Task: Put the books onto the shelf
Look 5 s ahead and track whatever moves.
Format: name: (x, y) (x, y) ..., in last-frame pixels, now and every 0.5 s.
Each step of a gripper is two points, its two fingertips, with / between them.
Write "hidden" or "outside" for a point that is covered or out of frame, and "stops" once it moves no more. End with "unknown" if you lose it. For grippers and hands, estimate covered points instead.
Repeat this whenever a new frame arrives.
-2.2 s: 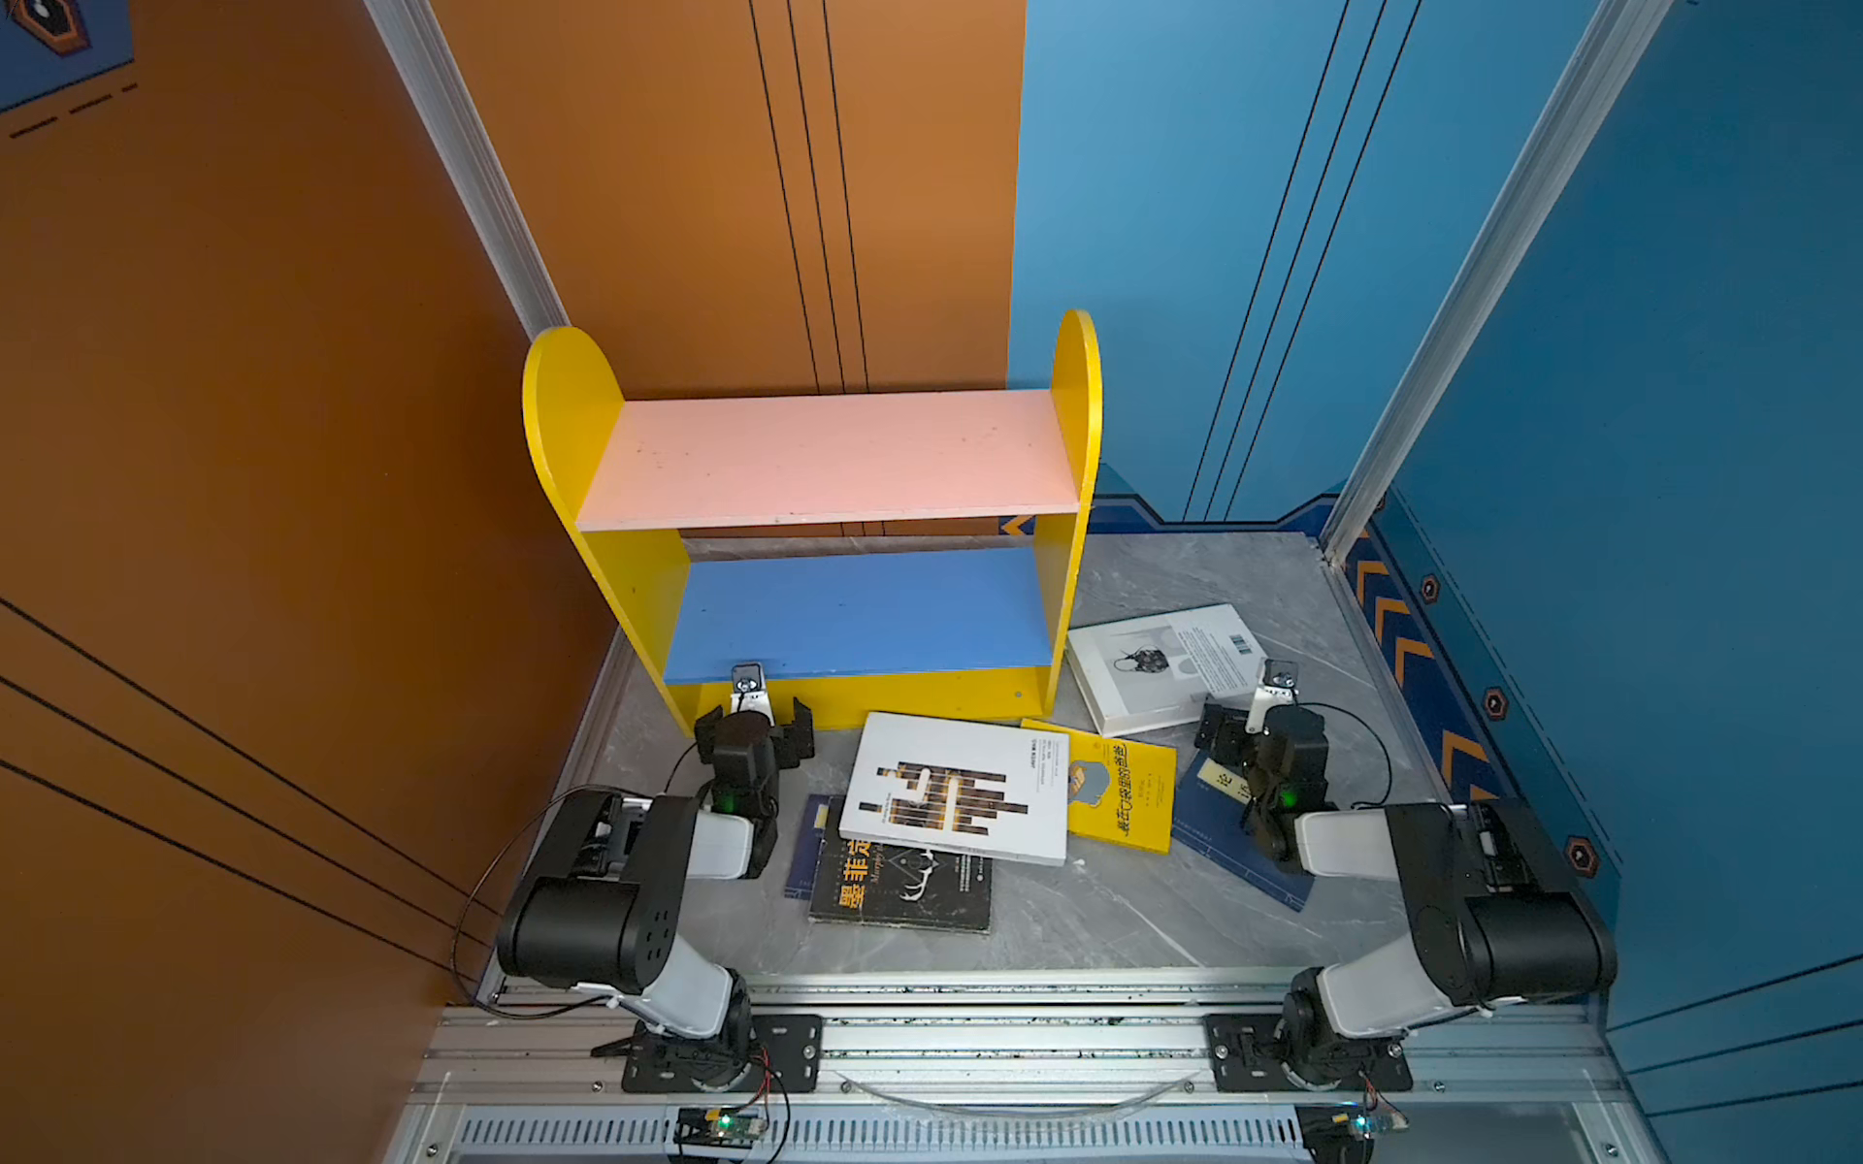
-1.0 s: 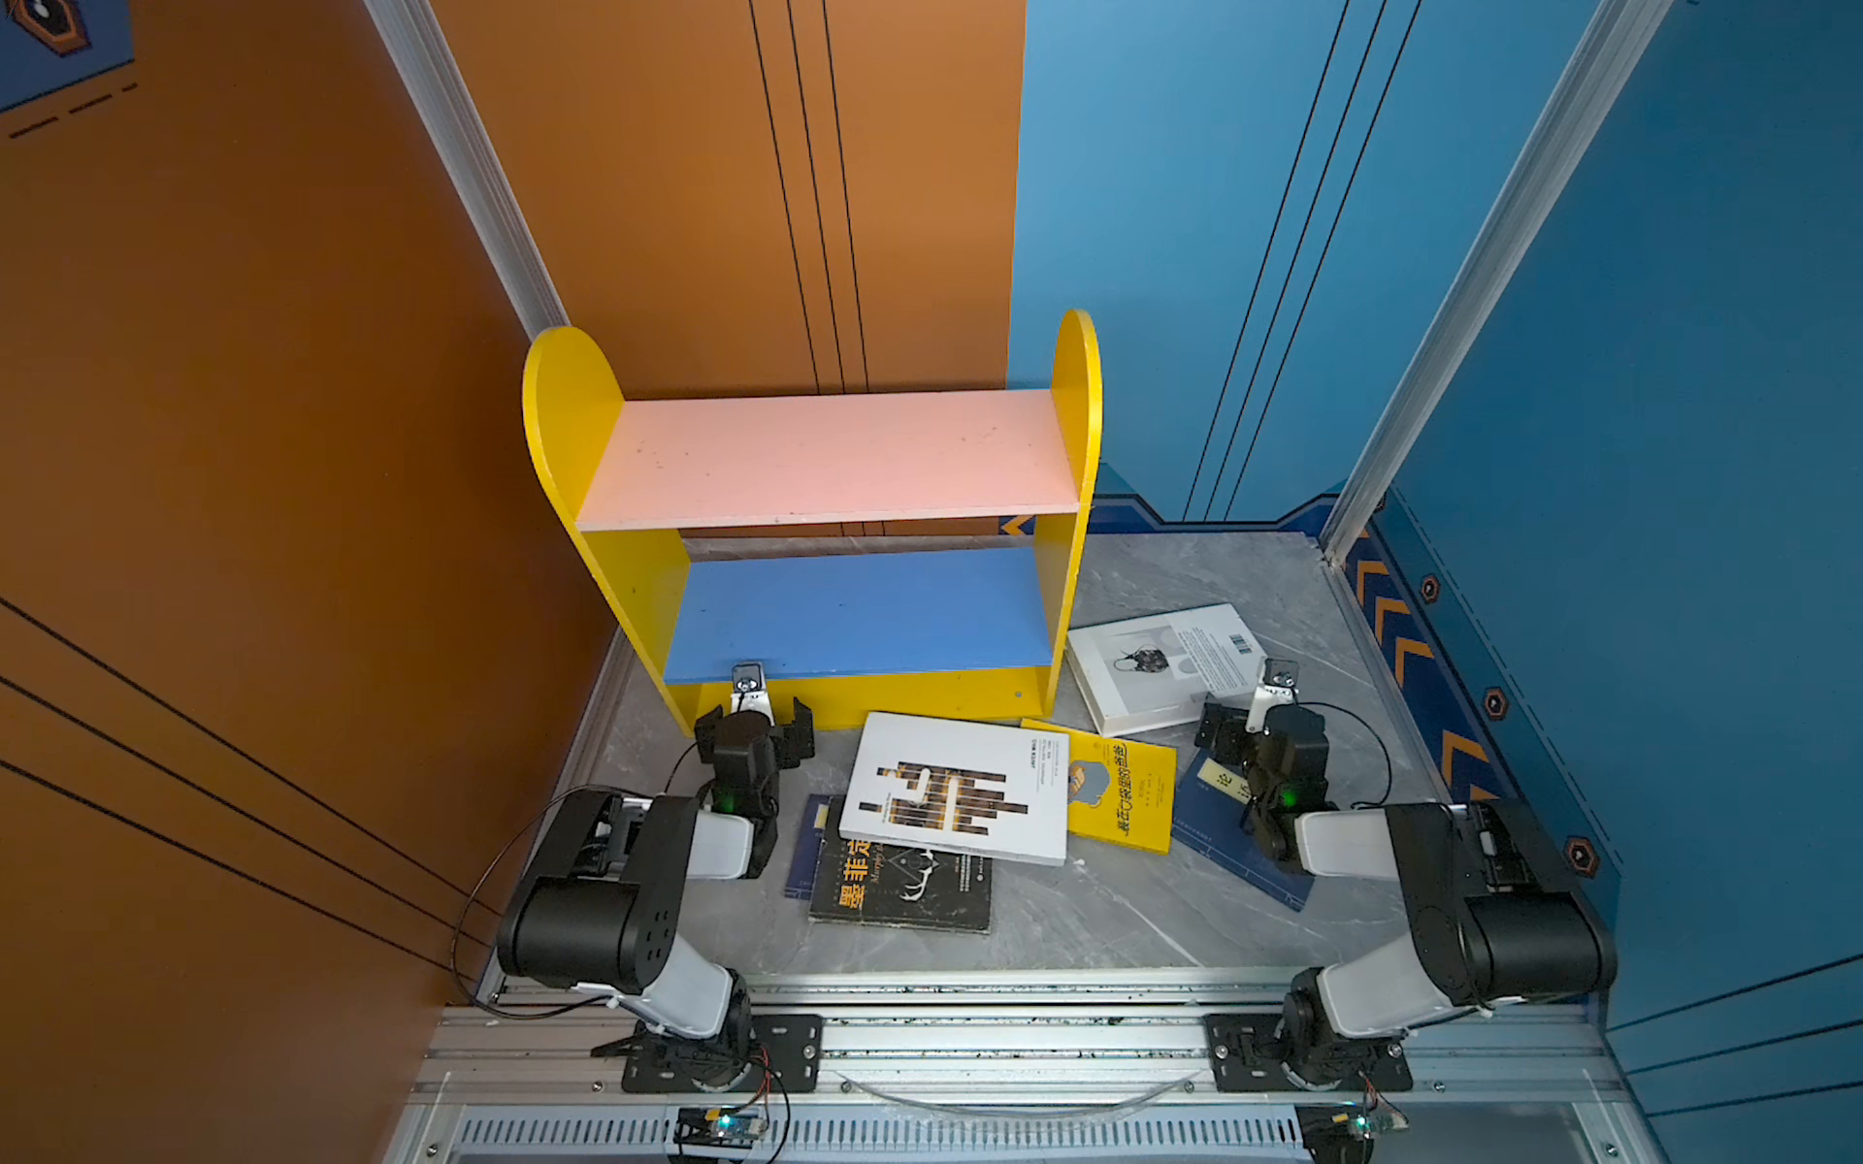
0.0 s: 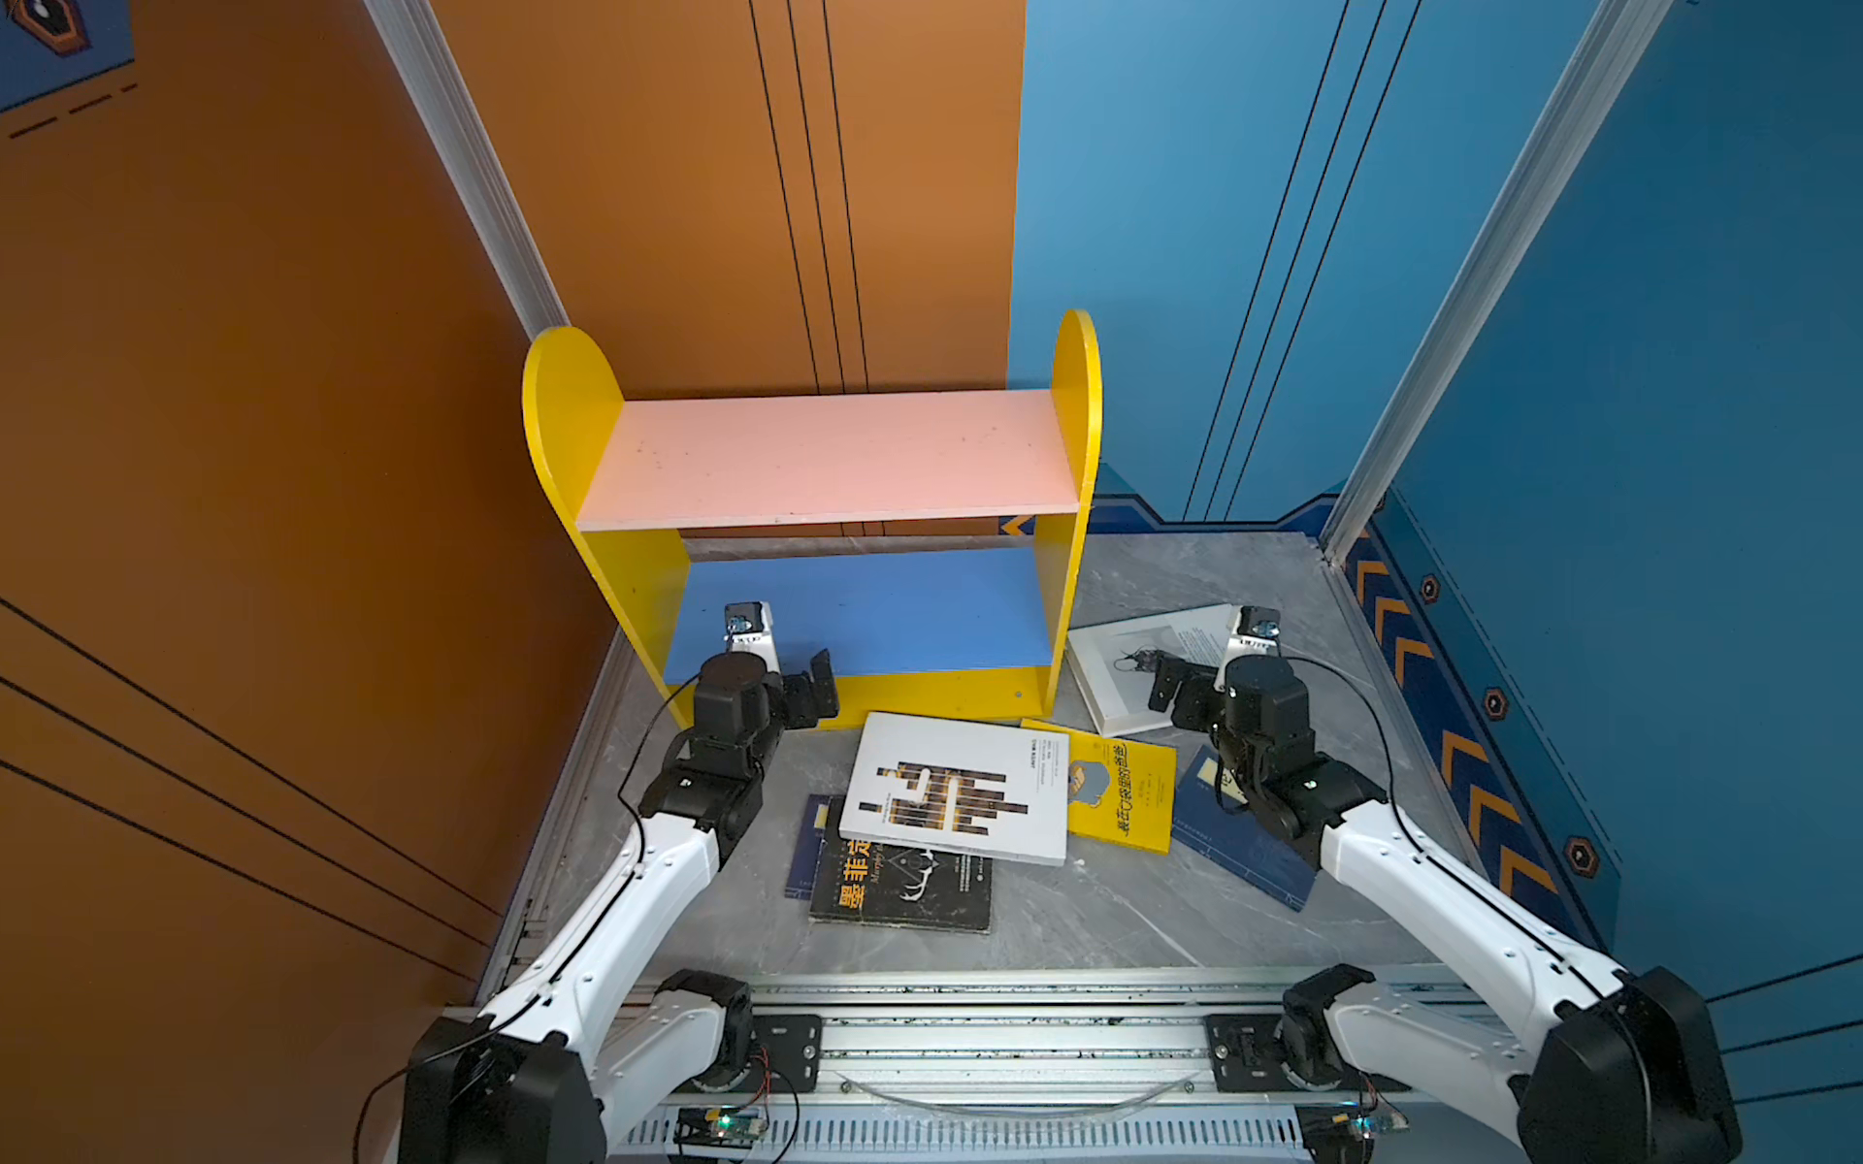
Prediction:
robot's left gripper: (755, 662)/(830, 655) (908, 737)/(981, 719) (976, 739)/(1053, 724) (820, 786)/(892, 762) (825, 820)/(892, 796) (855, 812)/(917, 788) (867, 808)/(926, 783) (871, 801)/(928, 774) (805, 806)/(867, 776) (828, 810)/(888, 782) (836, 804)/(893, 774)
robot's right gripper: (1161, 656)/(1237, 671) (1129, 658)/(1186, 695) (1174, 689)/(1216, 731) (1083, 777)/(1138, 818) (1023, 782)/(1069, 821) (1006, 783)/(1046, 821) (1015, 786)/(1048, 827) (996, 802)/(1024, 834) (999, 802)/(1023, 828) (992, 791)/(1014, 819) (1010, 760)/(1018, 774)

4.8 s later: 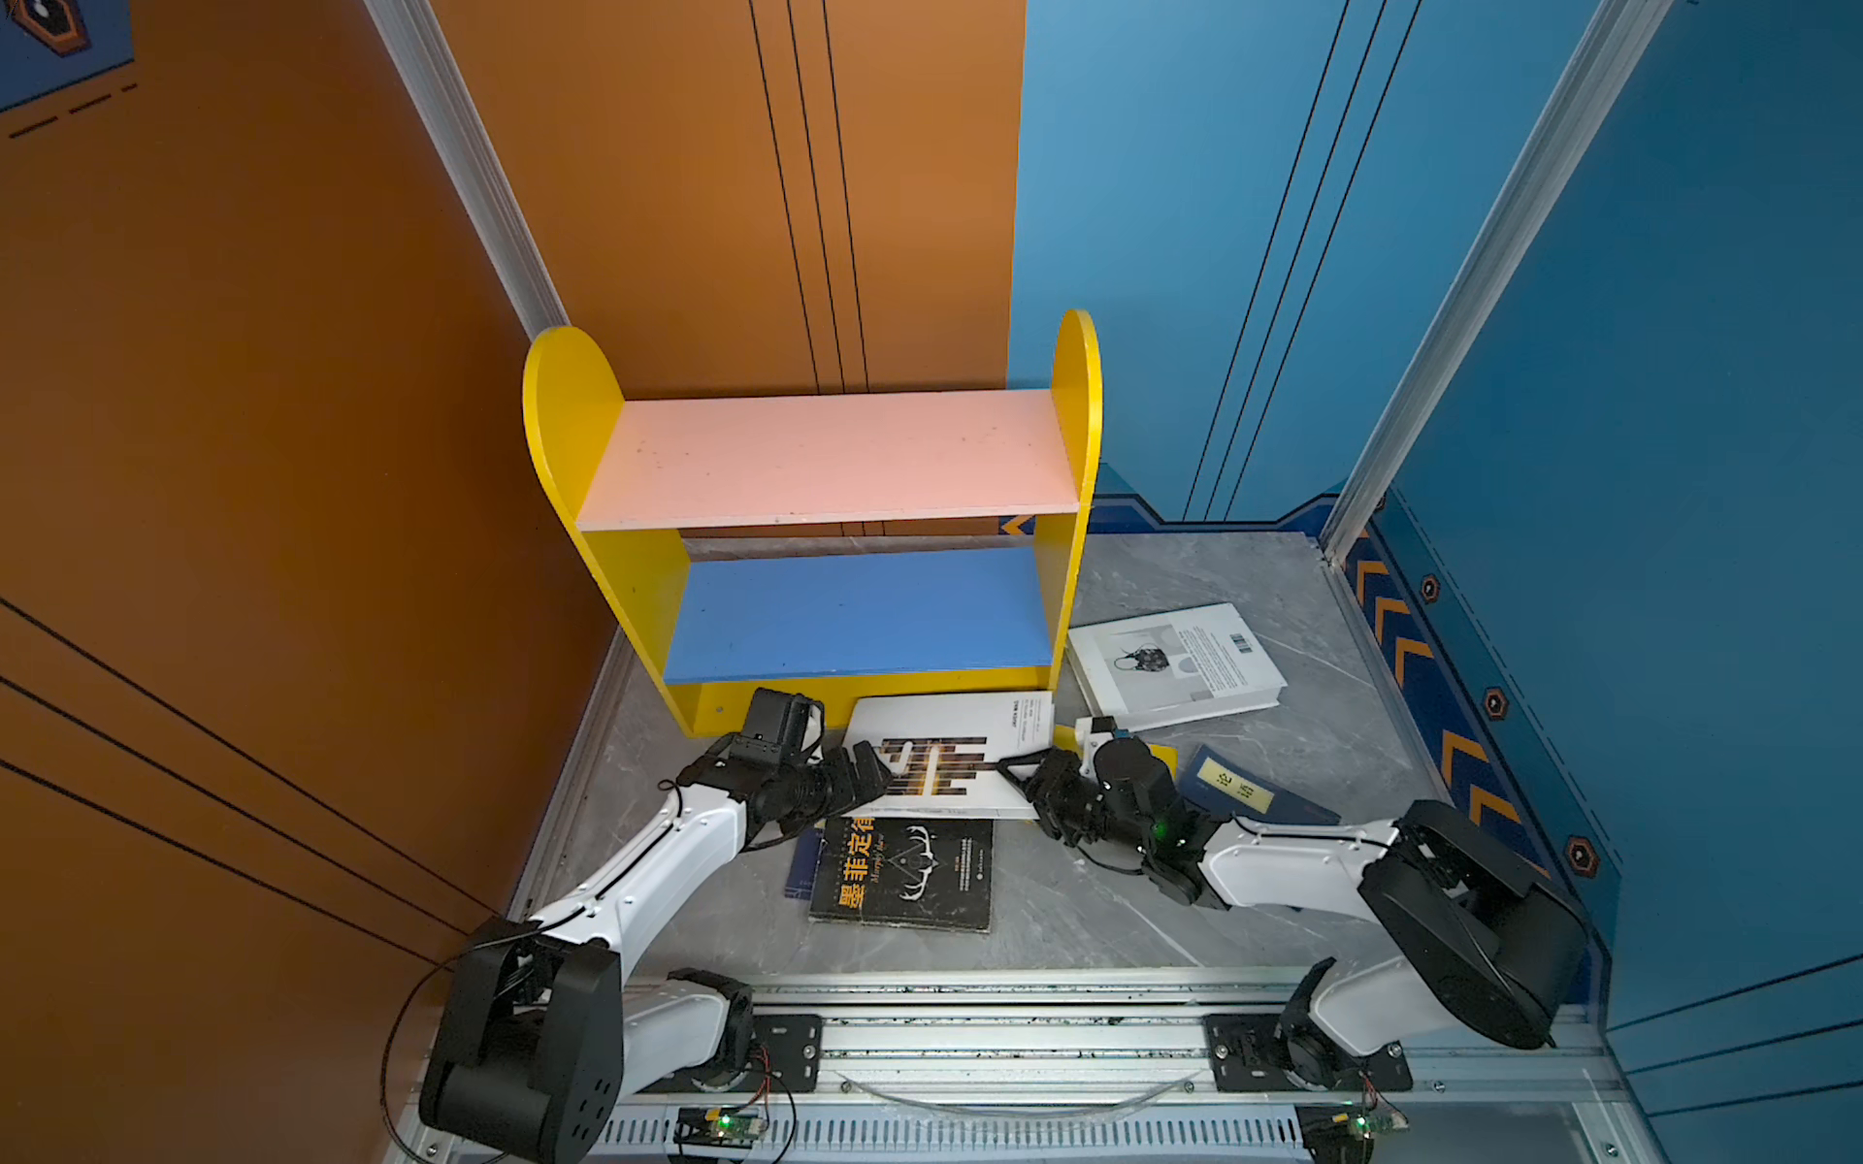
white book with brown stripes: (946, 754) (972, 748) (1109, 655) (1128, 505) (1070, 340) (1030, 359) (1004, 372) (958, 387) (919, 404) (915, 438) (930, 432)
robot's left gripper: (832, 806)/(891, 778) (824, 777)/(877, 741) (823, 687)/(871, 654) (854, 591)/(877, 562) (812, 440)/(812, 408) (845, 430)/(835, 392) (791, 424)/(784, 385) (836, 446)/(838, 419) (818, 443)/(819, 431) (815, 453)/(817, 438) (838, 448)/(841, 430)
robot's right gripper: (999, 764)/(1011, 786) (1032, 759)/(1039, 771) (1191, 685)/(1195, 698) (1235, 556)/(1235, 566) (1177, 387)/(1172, 401) (1155, 401)/(1147, 416) (1122, 408)/(1118, 423) (1068, 410)/(1064, 426) (1054, 420)/(1056, 460) (1150, 442)/(1171, 474) (1106, 466)/(1145, 485)

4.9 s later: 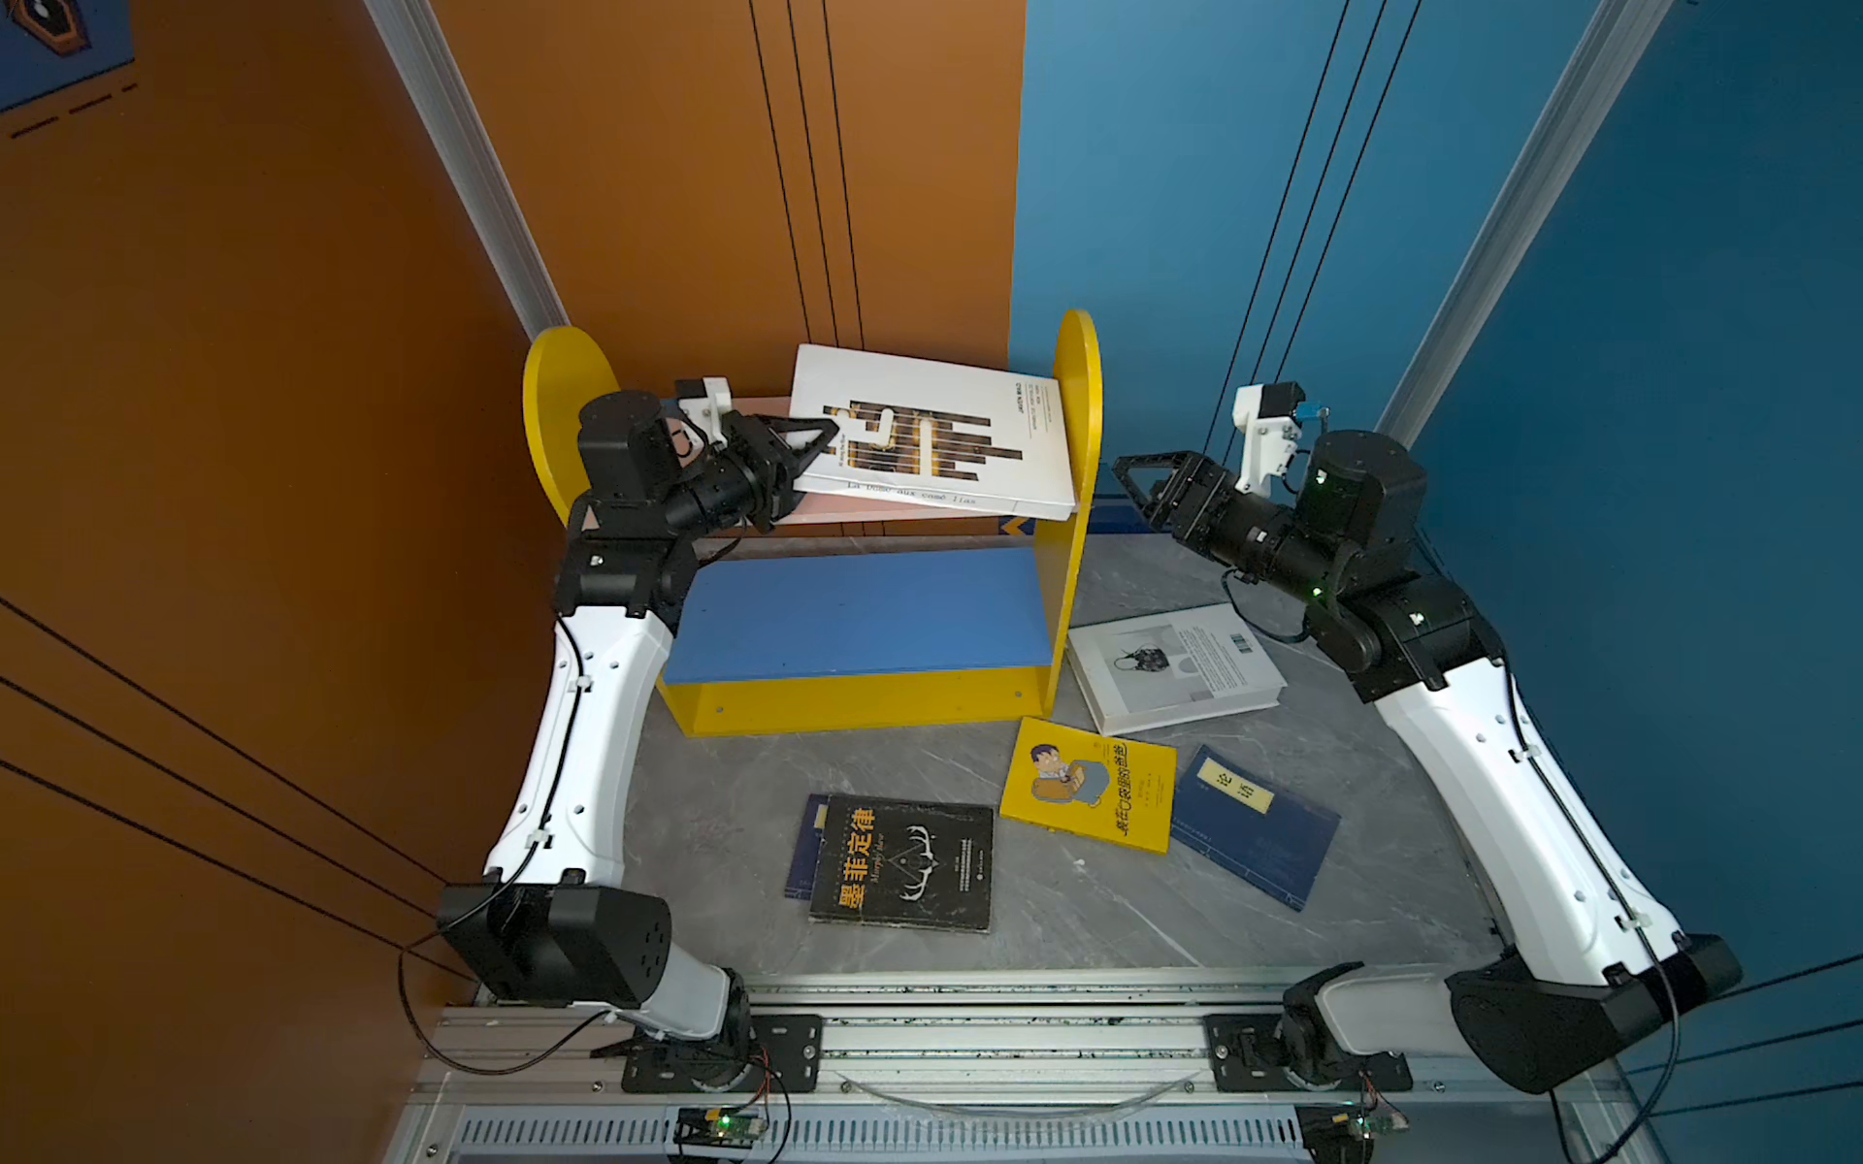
robot's left gripper: (832, 444)/(835, 427) (841, 460)/(845, 441) (809, 477)/(831, 429) (791, 487)/(847, 464) (769, 512)/(842, 519) (782, 517)/(840, 528) (788, 501)/(832, 510) (795, 502)/(834, 508) (792, 505)/(832, 510) (758, 506)/(815, 510) (729, 584)/(803, 571)
robot's right gripper: (1115, 465)/(1152, 487) (1062, 468)/(1109, 482) (1068, 463)/(1118, 476) (1073, 467)/(1129, 475) (1093, 486)/(1150, 484) (1075, 508)/(1129, 503) (1061, 495)/(1108, 491) (1065, 486)/(1108, 484) (1062, 489)/(1101, 487) (1065, 494)/(1111, 492) (1191, 538)/(1249, 551)

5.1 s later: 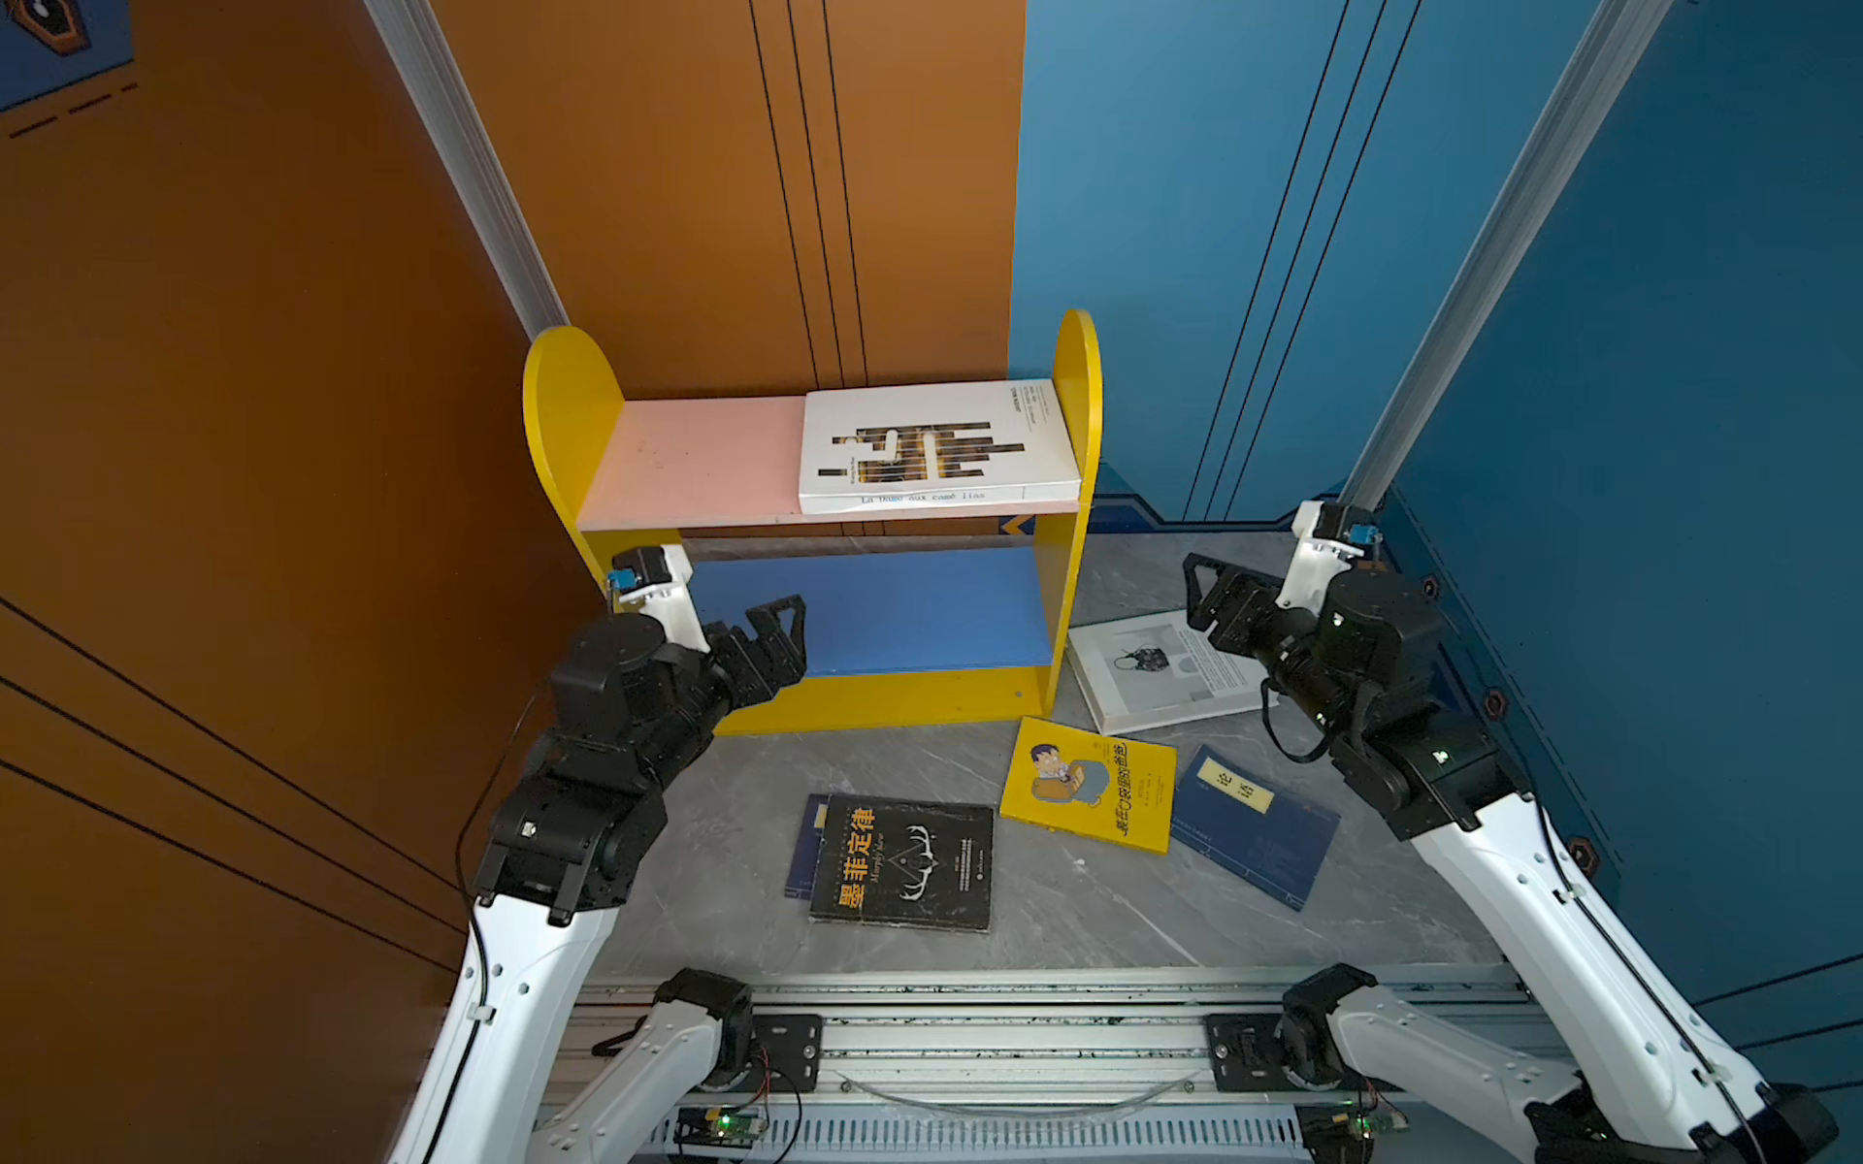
black book with antlers: (905, 861) (905, 861) (905, 861) (910, 857) (912, 856) (913, 856) (915, 846) (917, 830) (920, 826) (923, 818) (859, 760)
robot's left gripper: (730, 635)/(801, 610) (804, 854)/(864, 799) (828, 916)/(873, 852) (848, 903)/(887, 841) (845, 914)/(884, 855) (853, 930)/(891, 872) (862, 889)/(892, 847) (877, 847)/(898, 821) (893, 841)/(911, 822) (909, 826)/(915, 820) (843, 774)/(849, 767)
robot's right gripper: (1185, 564)/(1241, 581) (1072, 708)/(1126, 713) (969, 773)/(1016, 762) (926, 803)/(961, 791) (949, 787)/(983, 776) (943, 787)/(975, 775) (939, 816)/(964, 803) (925, 816)/(947, 804) (921, 818)/(941, 807) (925, 805)/(946, 795) (931, 707)/(966, 688)

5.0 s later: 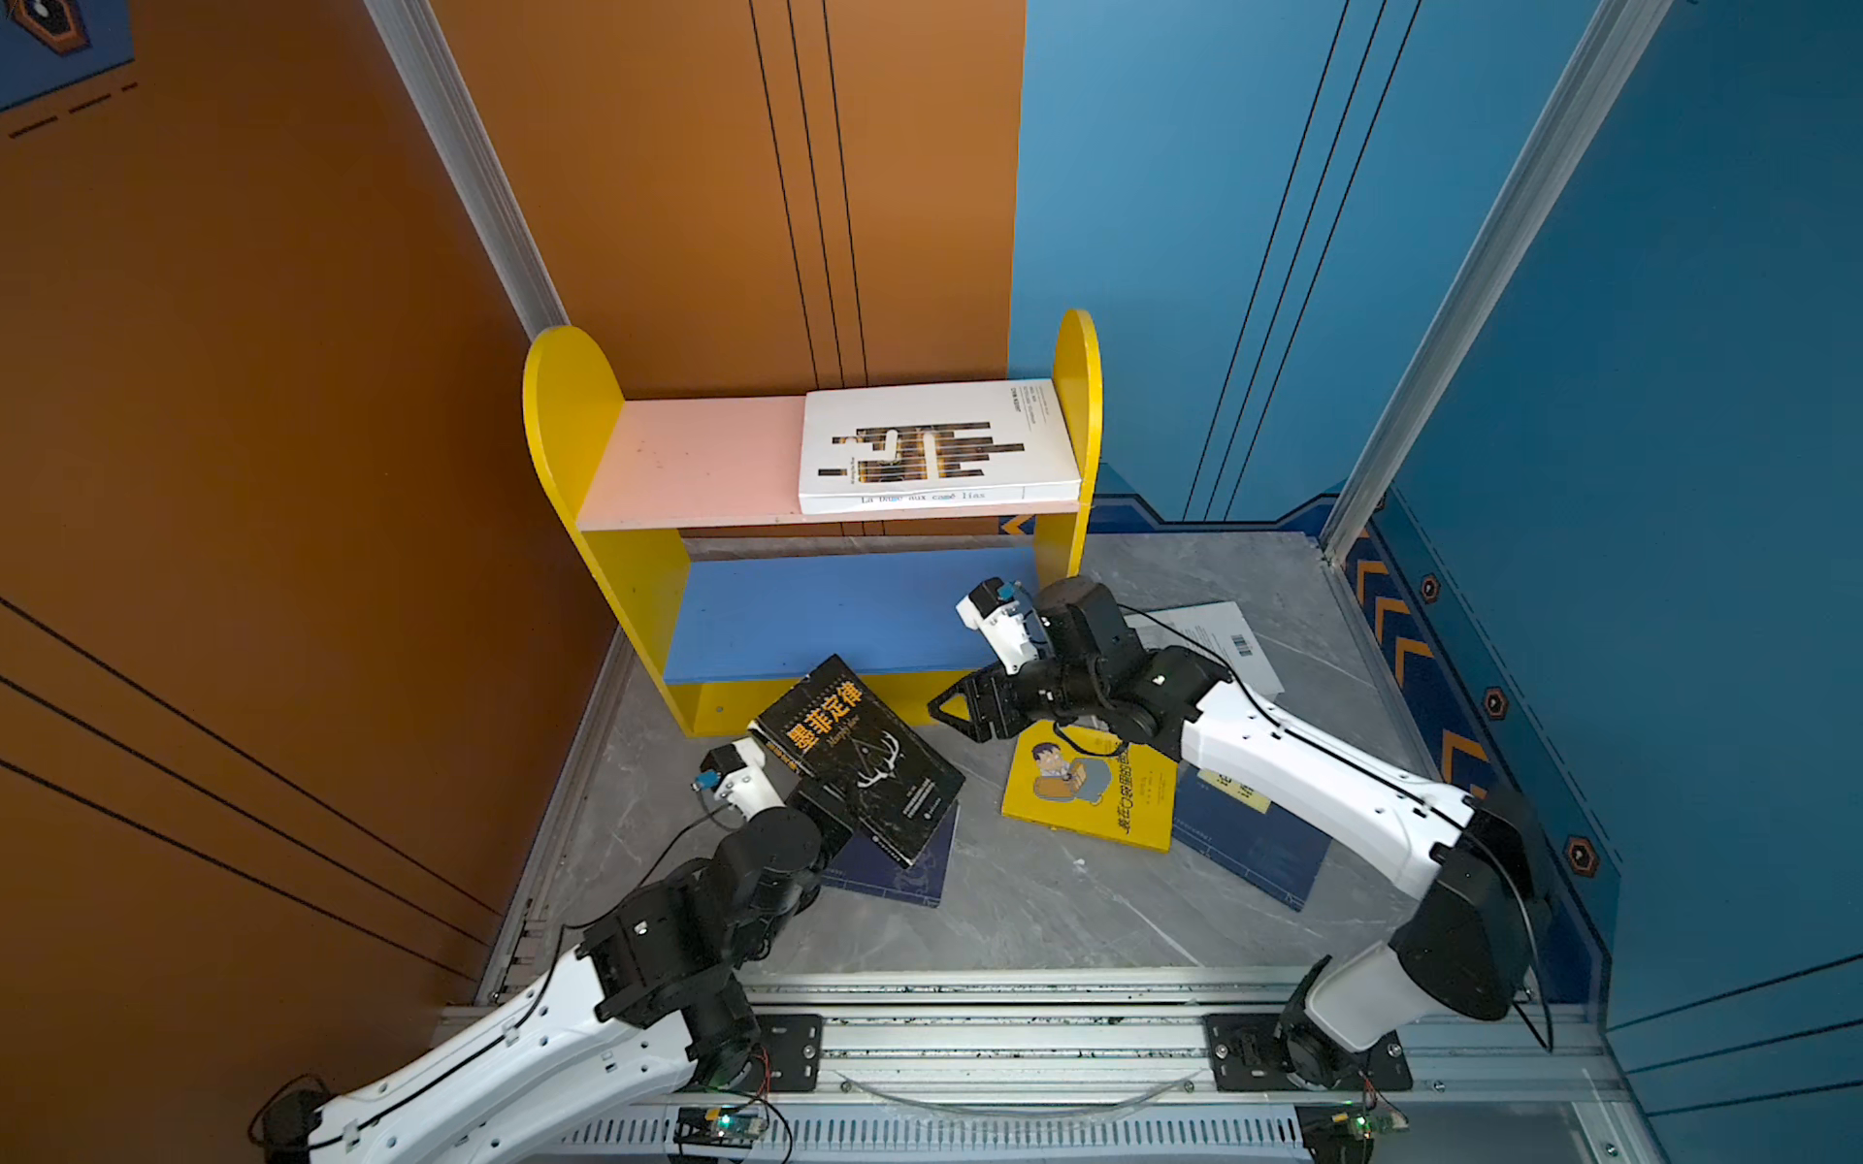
black book with antlers: (859, 760) (849, 606) (840, 453) (909, 310) (894, 240) (912, 257) (911, 284) (905, 321) (899, 358) stops
robot's left gripper: (844, 775)/(850, 768) (676, 660)/(684, 653) (789, 501)/(801, 497) (887, 334)/(896, 329) (889, 291)/(890, 284) (899, 308)/(899, 301) (889, 336)/(891, 309) (745, 428)/(751, 397) (779, 447)/(786, 417) (785, 427)/(786, 416) (790, 418)/(791, 413)
robot's right gripper: (931, 708)/(966, 689) (967, 647)/(1003, 606) (1058, 483)/(1092, 460) (1071, 382)/(1075, 394) (1004, 355)/(1004, 378) (970, 358)/(970, 369) (972, 372)/(972, 378) (995, 397)/(993, 402) (985, 424)/(983, 429) (988, 420)/(985, 425) (987, 408)/(984, 416)

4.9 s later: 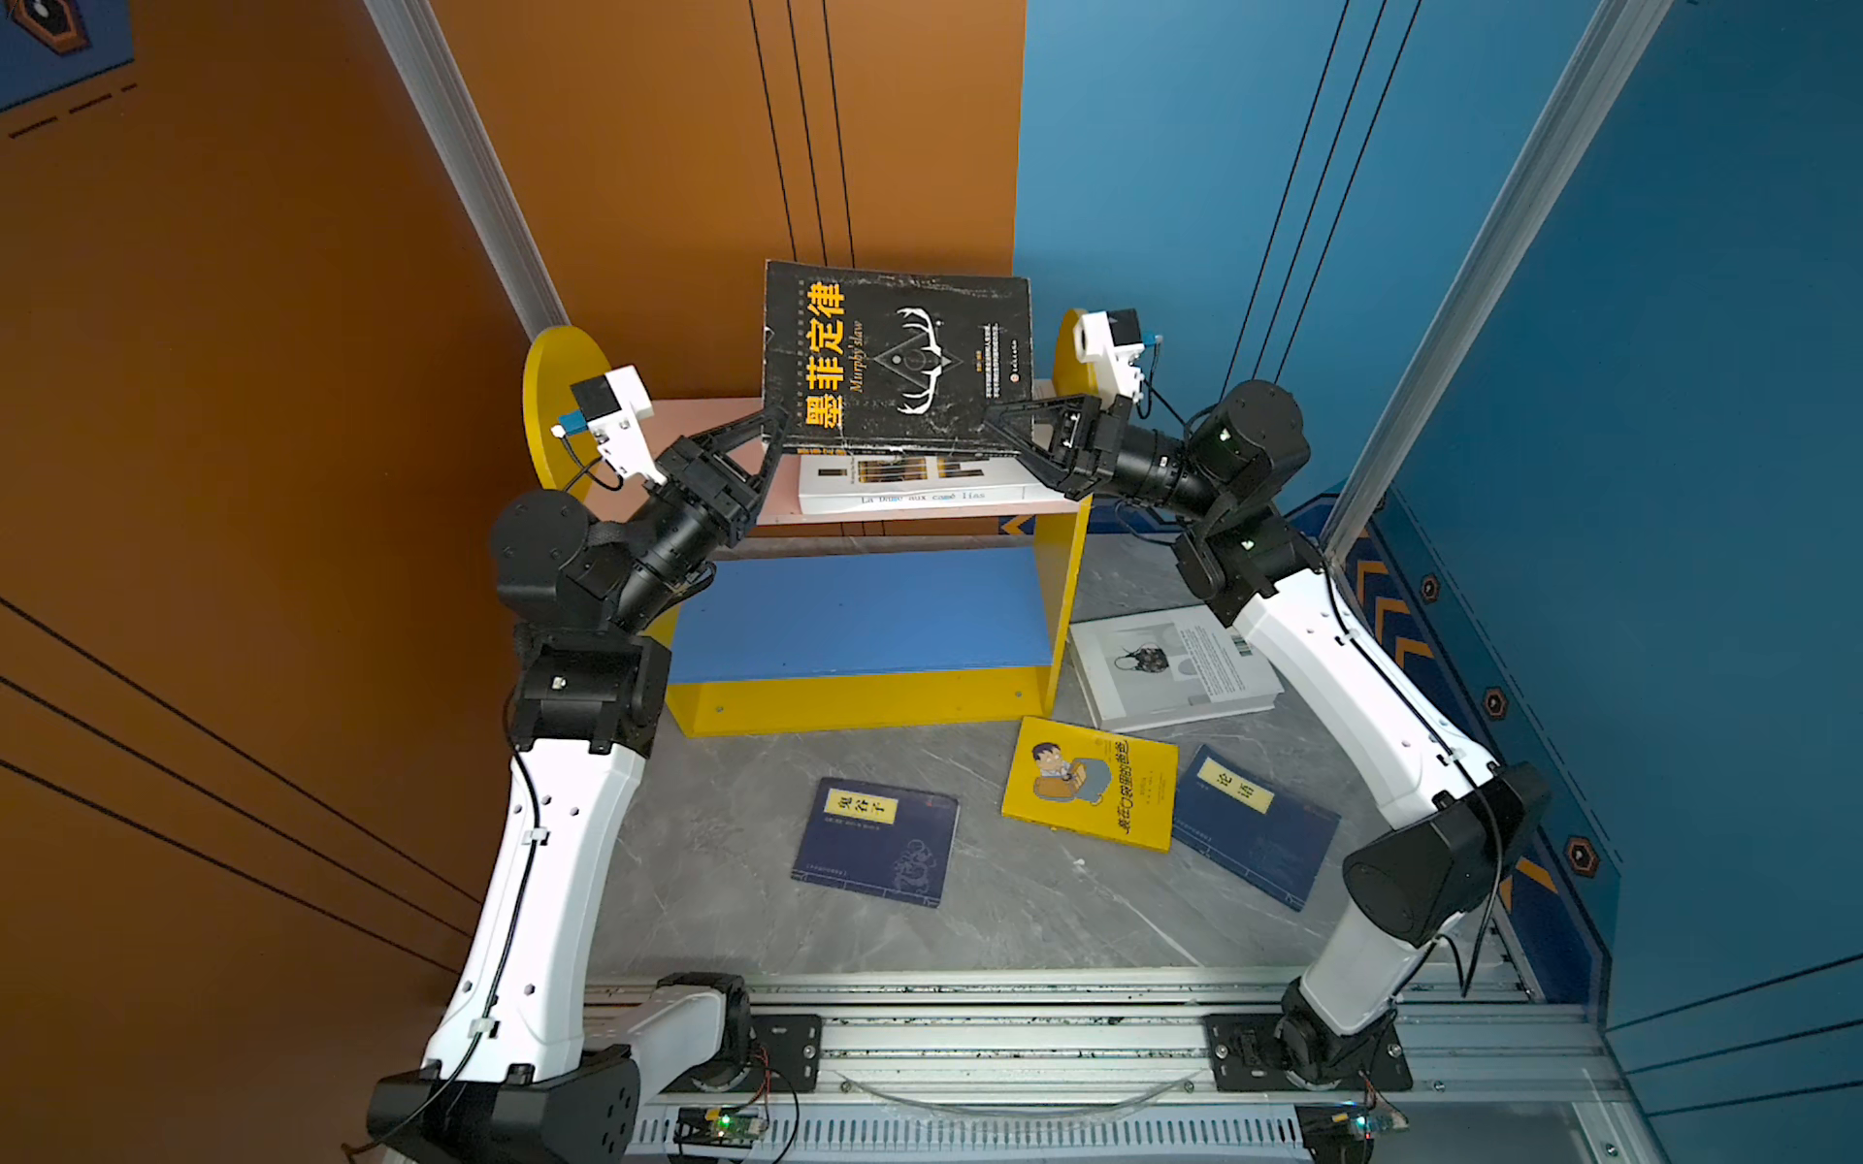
black book with antlers: (899, 358) (899, 374) (872, 398) (848, 414) (867, 418) (923, 417) (944, 411) (955, 408) (961, 411) stops
robot's left gripper: (788, 419)/(789, 413) (803, 426)/(804, 420) (762, 456)/(762, 451) (737, 476)/(736, 470) (769, 453)/(768, 446) (841, 451)/(844, 443) (859, 446)/(862, 438) (875, 441)/(878, 433) (875, 445)/(877, 437) stops
robot's right gripper: (986, 415)/(984, 420) (987, 402)/(985, 416) (1019, 397)/(1026, 414) (1035, 402)/(1059, 421) (1074, 393)/(1138, 400) (1058, 396)/(1137, 403) (1038, 415)/(1117, 422) (1039, 417)/(1114, 424) stops

